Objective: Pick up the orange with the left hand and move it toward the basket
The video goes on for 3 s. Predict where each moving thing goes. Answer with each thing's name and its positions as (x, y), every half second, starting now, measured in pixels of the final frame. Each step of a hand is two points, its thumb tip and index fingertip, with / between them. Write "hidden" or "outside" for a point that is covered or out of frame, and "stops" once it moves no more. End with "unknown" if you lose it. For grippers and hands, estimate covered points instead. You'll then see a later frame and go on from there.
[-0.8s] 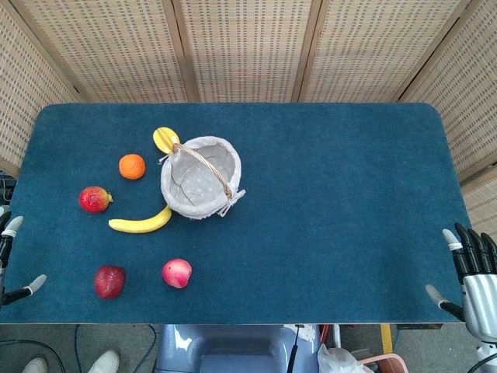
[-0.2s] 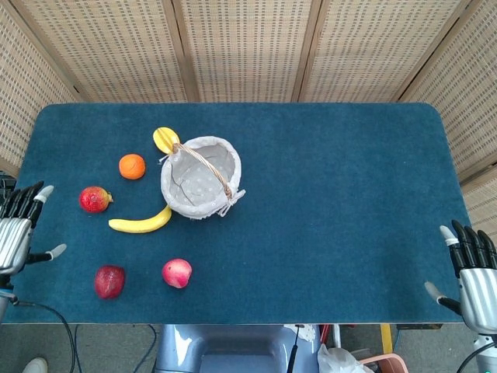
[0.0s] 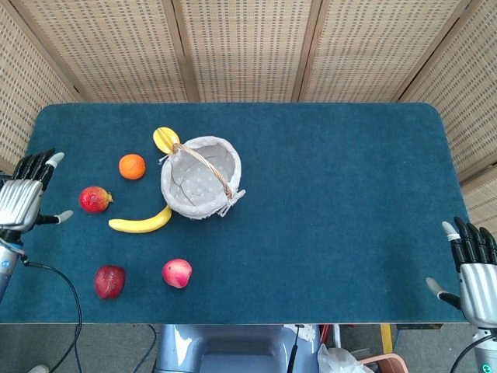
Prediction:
orange: (132, 166) (132, 166) (132, 166) (129, 164) (112, 144) (145, 176) (193, 191)
left robot hand: (71, 212)/(63, 155) (101, 193)/(94, 143) (126, 186)/(121, 146) (133, 180)/(129, 149) (117, 160)/(112, 127) (147, 194)/(150, 159) (178, 199)/(183, 148)
right robot hand: (427, 279)/(443, 222) (433, 274)/(451, 218) (433, 271)/(449, 215) (432, 269)/(448, 214) (430, 272)/(447, 216) (433, 274)/(454, 218) (439, 274)/(460, 218)

